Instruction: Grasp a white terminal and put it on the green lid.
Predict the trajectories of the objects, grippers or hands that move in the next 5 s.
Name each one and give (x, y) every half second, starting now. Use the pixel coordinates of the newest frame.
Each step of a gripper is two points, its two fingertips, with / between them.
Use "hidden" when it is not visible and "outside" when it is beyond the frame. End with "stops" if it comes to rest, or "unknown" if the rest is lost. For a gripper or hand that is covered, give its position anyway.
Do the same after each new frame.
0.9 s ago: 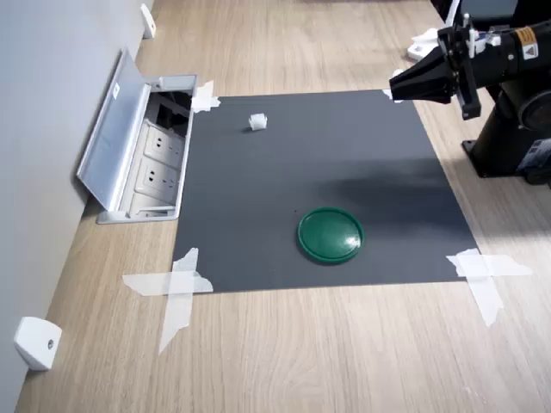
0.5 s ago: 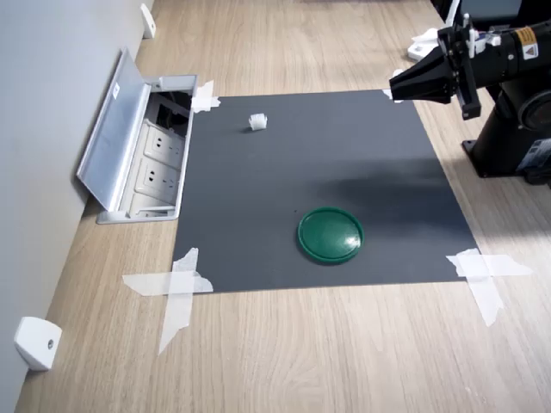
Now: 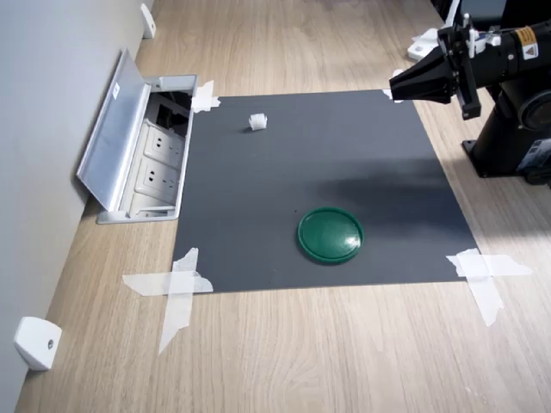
black robot gripper: (393, 94)/(391, 86) (393, 94)/(391, 86) (393, 88)/(391, 80) (392, 66)/(390, 58) (378, 73)/(373, 65) (343, 91)/(335, 78) (308, 110)/(298, 91) (281, 127)/(268, 104) (282, 133)/(270, 110) (283, 109)/(271, 86) (281, 96)/(270, 73)

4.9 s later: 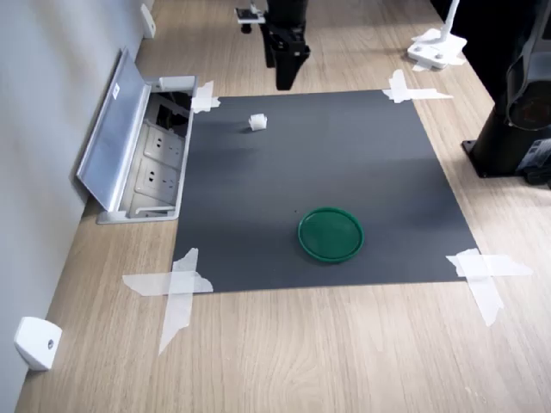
white terminal: (257, 122) (257, 122) (257, 122) (257, 122) (277, 149) (309, 193) (321, 208) (329, 216) (333, 221) stops
black robot gripper: (283, 89)/(272, 67) (273, 120)/(261, 98) (267, 130)/(257, 114) (262, 128)/(257, 119) (281, 154)/(275, 148) (315, 198)/(307, 193) (329, 214)/(310, 202) (337, 222)/(305, 202) (331, 204)/(299, 184) (329, 97)/(315, 84) (356, 42)/(352, 33)

